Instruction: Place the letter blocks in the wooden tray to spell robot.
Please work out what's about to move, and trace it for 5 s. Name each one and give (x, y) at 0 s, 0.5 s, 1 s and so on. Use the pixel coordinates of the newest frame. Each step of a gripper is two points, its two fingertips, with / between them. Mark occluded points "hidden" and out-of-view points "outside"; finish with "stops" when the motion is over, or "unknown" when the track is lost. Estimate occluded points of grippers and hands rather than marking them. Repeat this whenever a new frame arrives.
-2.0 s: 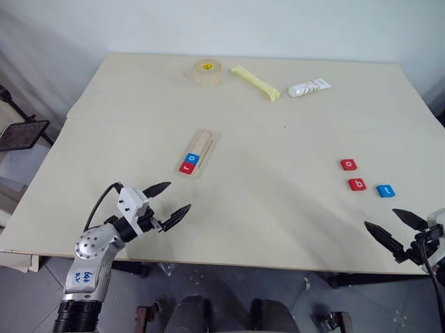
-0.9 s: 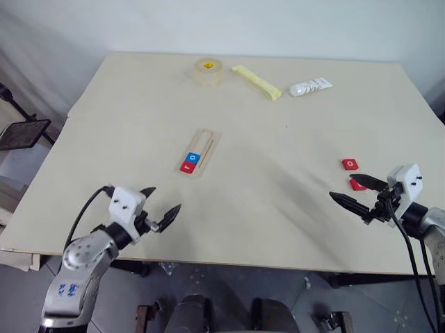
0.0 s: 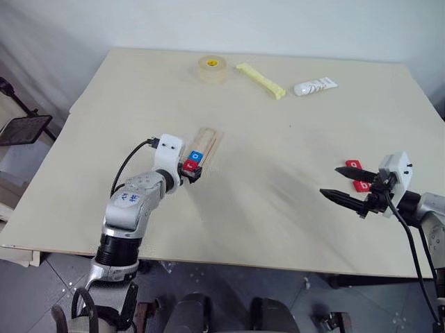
wooden tray: (202, 151) (222, 161) (244, 174) (267, 187) (275, 202) (284, 212) stops
red letter r block: (190, 166) (205, 174) (223, 186) (240, 197) (246, 206) (253, 210) (258, 211) (255, 209) stops
blue letter o block: (195, 157) (212, 166) (233, 179) (253, 191) (260, 203) (268, 210) (273, 212) (270, 210) stops
left gripper: (178, 162)/(201, 168) (197, 167)/(218, 178) (217, 176)/(234, 194) (237, 185)/(251, 210) (245, 194)/(254, 221) (254, 198)/(259, 226) (259, 200)/(265, 227) (251, 194)/(254, 226) (227, 193)/(234, 227) (215, 201)/(220, 236) (217, 197)/(221, 233)
right gripper: (320, 189)/(334, 169) (323, 195)/(339, 174) (327, 200)/(343, 179) (332, 206)/(348, 185) (346, 223)/(362, 200) (357, 237)/(374, 214) (356, 237)/(375, 214) (357, 237)/(377, 215) (377, 210)/(408, 199) (374, 212)/(405, 204) (365, 204)/(396, 195)

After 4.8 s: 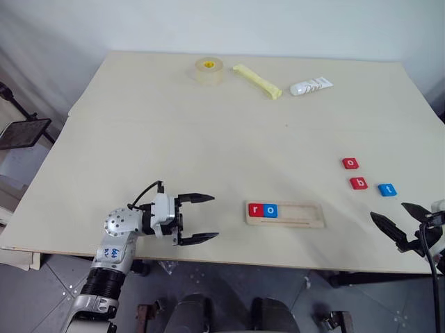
red letter b block: (359, 185) (355, 181) (355, 181) (362, 189) (360, 208) (357, 217) (357, 217) (356, 216) (352, 212) (349, 206) (316, 205)
left gripper: (215, 198)/(219, 233) (219, 196)/(223, 232) (220, 195)/(225, 230) (220, 196)/(224, 233) (219, 194)/(222, 231) (221, 195)/(222, 232) (219, 201)/(221, 238) (217, 205)/(221, 243) (216, 204)/(222, 241) (216, 200)/(222, 237) (218, 199)/(222, 236)
right gripper: (370, 212)/(401, 203) (357, 193)/(388, 184) (345, 184)/(372, 179) (349, 188)/(369, 185) (350, 206)/(367, 205) (342, 214)/(366, 216) (348, 220)/(371, 208) (356, 227)/(368, 201) (353, 222)/(360, 202) (351, 215)/(354, 200) (319, 213)/(320, 199)

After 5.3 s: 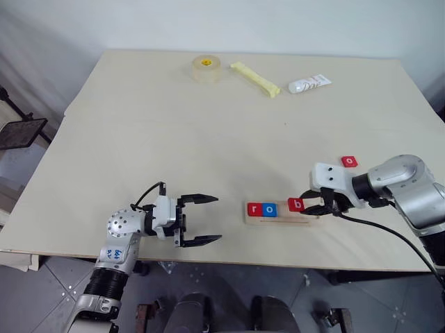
red letter b block: (296, 205) (288, 205) (285, 207) stops
left gripper: (218, 199)/(222, 236) (219, 198)/(223, 235) (220, 198)/(225, 234) (222, 197)/(226, 234) (222, 196)/(227, 233) (221, 197)/(226, 234) (221, 197)/(226, 234) (222, 196)/(227, 232) (222, 193)/(226, 229) stops
right gripper: (300, 212)/(300, 198) (292, 212)/(291, 197) (289, 218)/(289, 197) (287, 225)/(287, 199) (282, 227)/(282, 205) (281, 219)/(282, 216) (285, 213)/(286, 210) (313, 203)/(318, 197) (371, 202)/(392, 184) (389, 212)/(415, 196) (388, 203)/(415, 190)

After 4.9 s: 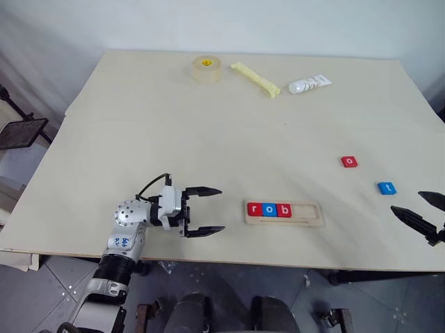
red letter o block: (348, 162) (348, 162) (348, 161) (346, 160) (350, 178) (354, 196) (357, 208) (357, 208) (357, 208) (357, 208) (346, 196)
left gripper: (222, 191)/(225, 227) (221, 191)/(224, 227) (219, 193)/(222, 229) (218, 196)/(222, 232) (220, 195)/(225, 231) (223, 194)/(227, 230) (224, 193)/(228, 230) (224, 197)/(227, 233) (222, 202)/(226, 238) (220, 202)/(225, 239) (222, 196)/(225, 234)
right gripper: (391, 206)/(418, 192) (377, 191)/(405, 180) (359, 174)/(388, 166) (334, 162)/(361, 155) (339, 179)/(362, 175) (344, 196)/(364, 195) (346, 209)/(365, 206) (349, 216)/(363, 198) (352, 222)/(357, 194) (355, 221)/(357, 199) (344, 204)/(348, 189)

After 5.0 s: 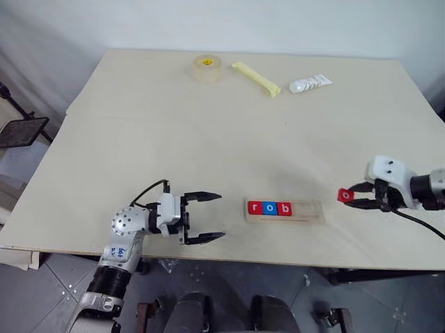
red letter o block: (346, 196) (306, 205) (300, 208) stops
blue letter t block: hidden hidden hidden hidden hidden (388, 188) (388, 188) (388, 188) (385, 191) (374, 201) (356, 214)
right gripper: (344, 204)/(348, 189) (306, 214)/(307, 198) (299, 216)/(300, 201) (298, 223)/(298, 192) (329, 205)/(345, 181) (356, 197)/(382, 180) (362, 193)/(391, 183) (369, 189)/(399, 185) (373, 190)/(392, 188) (363, 200)/(382, 200) (343, 212)/(367, 214)

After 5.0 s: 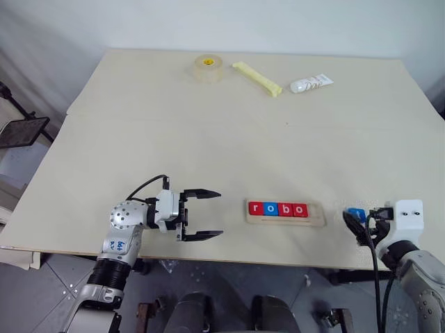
blue letter t block: (356, 214) (356, 214) (356, 214) (357, 215) (343, 200) (328, 205) (317, 210) (316, 211) stops
left gripper: (222, 195)/(223, 232) (223, 195)/(226, 232) (220, 200)/(225, 238) (222, 198)/(227, 234) (223, 196)/(228, 232) (225, 195)/(230, 231) (225, 195)/(231, 230) (226, 195)/(232, 230) (222, 194)/(228, 229) (217, 193)/(223, 228) (211, 191)/(217, 226)
right gripper: (343, 212)/(367, 214) (347, 232)/(366, 209) (352, 232)/(356, 203) (355, 225)/(357, 208) (342, 208)/(346, 193) (329, 212)/(330, 197) (318, 219)/(318, 202) (316, 224)/(316, 196) (329, 224)/(330, 196) (338, 224)/(340, 200) (347, 224)/(349, 203)

